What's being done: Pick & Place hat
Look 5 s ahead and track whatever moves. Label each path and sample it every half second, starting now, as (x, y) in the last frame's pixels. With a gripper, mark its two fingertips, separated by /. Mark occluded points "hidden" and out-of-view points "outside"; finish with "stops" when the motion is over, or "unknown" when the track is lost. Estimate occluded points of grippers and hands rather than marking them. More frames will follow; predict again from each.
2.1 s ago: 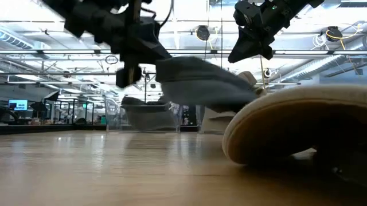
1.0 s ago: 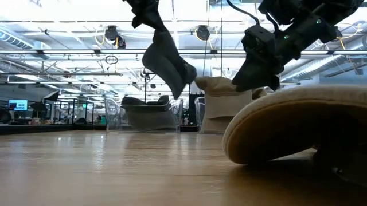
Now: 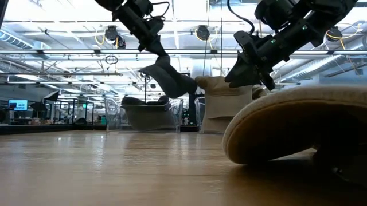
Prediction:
dark green cap: (169, 78) (165, 88) (162, 102) (161, 107) stops
left gripper: (167, 55)/(163, 57) (162, 59)/(158, 61) (155, 79)/(152, 81) (154, 89)/(149, 90) (155, 80)/(147, 82) (154, 60)/(145, 61) (155, 41)/(150, 46) (149, 31)/(145, 34) (127, 49)/(124, 53) (114, 50)/(110, 54) (113, 45)/(109, 49)
right gripper: (224, 81)/(230, 88) (224, 81)/(230, 88) (224, 81)/(230, 88) (224, 81)/(230, 88) (224, 81)/(230, 88) (224, 81)/(230, 88) (224, 81)/(229, 87) (222, 78)/(227, 84) (214, 53)/(215, 61) (199, 27)/(200, 34) (215, 37)/(219, 41)

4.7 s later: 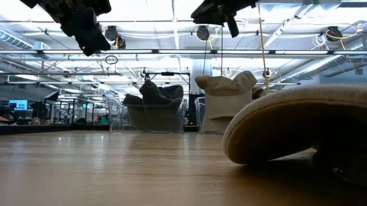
tan cap: (307, 130) (307, 130) (307, 130) (307, 130) (307, 130) (307, 130) (294, 137) (287, 140) stops
left gripper: (110, 46)/(107, 50) (114, 44)/(111, 47) (118, 41)/(115, 45) (122, 39)/(119, 42) stops
right gripper: (191, 17)/(193, 22) (231, 50)/(236, 54) (270, 84)/(279, 87) (310, 117)/(321, 119) (314, 114)/(324, 117) (318, 112)/(327, 114) (282, 112)/(288, 115) (258, 97)/(266, 105) (244, 56)/(254, 69) (244, 49)/(249, 59) (265, 97)/(273, 103)

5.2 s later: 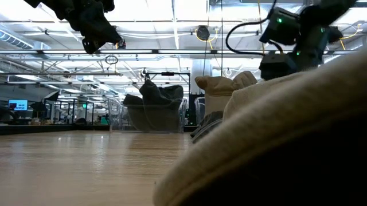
dark green cap: (231, 128) (222, 128) (212, 128) (201, 128) (191, 128) (192, 128) (190, 128) (183, 113) (171, 76) (150, 54) (155, 72)
left gripper: (122, 39)/(119, 42) (123, 41)/(119, 44) (123, 41)/(119, 45) (123, 42)/(119, 45) (123, 42)/(119, 46) (123, 42)/(119, 46) (123, 42)/(119, 46) (122, 41)/(119, 47) (119, 38)/(117, 50) (94, 22)/(95, 35) (95, 34)/(93, 45)
right gripper: (270, 114)/(278, 120) (244, 114)/(248, 118) (235, 112)/(241, 118) (225, 109)/(235, 118) (216, 107)/(228, 117) (213, 117)/(225, 124) (211, 122)/(219, 127) (206, 108)/(209, 112) (192, 77)/(195, 81) (168, 50)/(171, 54) (157, 56)/(159, 60)

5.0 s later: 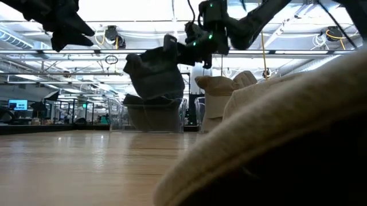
dark green cap: (155, 72) (151, 73) (147, 77) (148, 93) stops
left gripper: (95, 34)/(93, 45) (102, 29)/(99, 39) (100, 31)/(97, 41) (101, 32)/(97, 41) (102, 31)/(98, 40) (102, 30)/(99, 39) (107, 39)/(107, 51) (142, 26)/(141, 40) (197, 4)/(199, 16) (236, 33)/(216, 61) (243, 63)/(212, 96)
right gripper: (157, 56)/(159, 60) (155, 57)/(157, 61) (151, 64)/(153, 68) (152, 78)/(155, 83) (155, 74)/(164, 82) (171, 62)/(182, 66) (208, 45)/(216, 52) (270, 64)/(275, 71) (301, 77)/(309, 83) (306, 78)/(314, 84) (305, 76)/(313, 82)

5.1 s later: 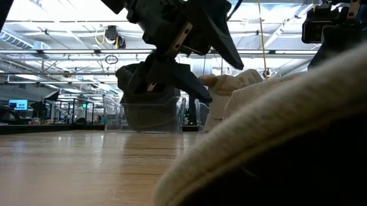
tan cap: (287, 140) (286, 133) (307, 111) (209, 72) (196, 27) (198, 31) (200, 34) (208, 40) (216, 46) (224, 51) (225, 57)
left gripper: (243, 69)/(211, 101) (259, 103)/(226, 127) (288, 69)/(279, 79) (218, 2)/(214, 7) (205, 0)/(202, 0) (202, 0)/(198, 0) (198, 0)/(195, 0) (196, 2)/(191, 7) (193, 5)/(187, 14) (190, 7)/(183, 21) (202, 24)/(194, 36)
right gripper: (305, 76)/(313, 81) (304, 73)/(311, 79) (304, 69)/(310, 76) (299, 58)/(299, 68) (258, 28)/(257, 50) (235, 27)/(239, 49) (213, 27)/(221, 48) (216, 27)/(222, 42) (219, 27)/(223, 36) (222, 26)/(224, 30) (223, 34)/(225, 37)

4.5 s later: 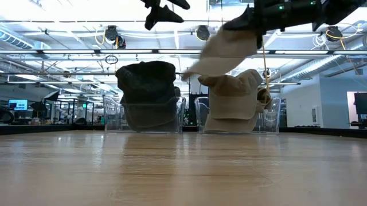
tan cap: (224, 51) (225, 57) (227, 63) (228, 69) (229, 75) (230, 81) (230, 90) (229, 101) (228, 98) (228, 96) (228, 95)
left gripper: (190, 7)/(183, 21) (202, 24)/(194, 36) (214, 40)/(205, 51) (226, 57)/(216, 65) (226, 77)/(215, 84) (226, 90)/(215, 96) (228, 74)/(217, 81) (225, 57)/(215, 66) (221, 53)/(211, 62) (208, 39)/(200, 47) (175, 29)/(169, 37)
right gripper: (222, 26)/(224, 30) (223, 34)/(225, 37) (224, 42)/(227, 45) (225, 49)/(228, 53) (226, 53)/(229, 56) (229, 61)/(232, 64) (231, 76)/(234, 79) (232, 92)/(235, 95) (230, 78)/(235, 81) (231, 59)/(240, 65) (235, 45)/(238, 53)

